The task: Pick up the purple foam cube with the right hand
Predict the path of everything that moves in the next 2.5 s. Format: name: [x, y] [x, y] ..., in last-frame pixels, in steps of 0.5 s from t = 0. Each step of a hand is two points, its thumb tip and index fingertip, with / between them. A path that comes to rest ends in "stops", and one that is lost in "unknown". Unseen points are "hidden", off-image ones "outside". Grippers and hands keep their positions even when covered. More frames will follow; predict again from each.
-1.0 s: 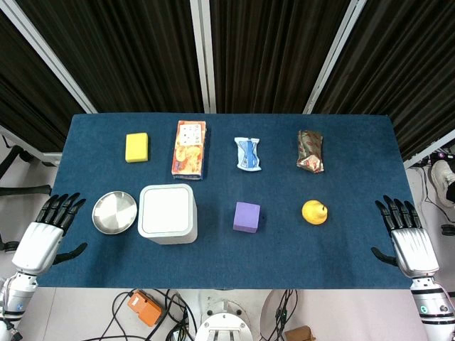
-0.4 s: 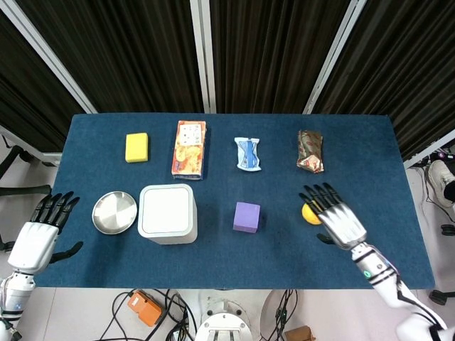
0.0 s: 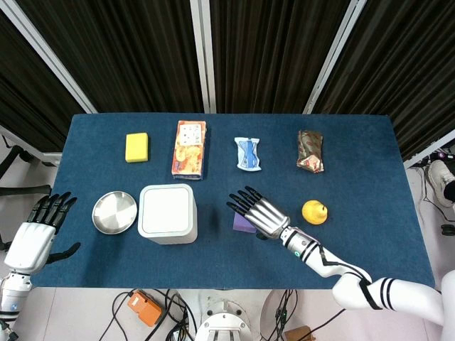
purple foam cube: [247, 217] [247, 216] [261, 193] [299, 174] [302, 178] [302, 178]
right robot hand: [257, 235]/[227, 203] [254, 231]/[232, 205] [263, 206]/[250, 179] [299, 187]/[293, 157] [306, 194]/[299, 159] [331, 205]/[327, 163]

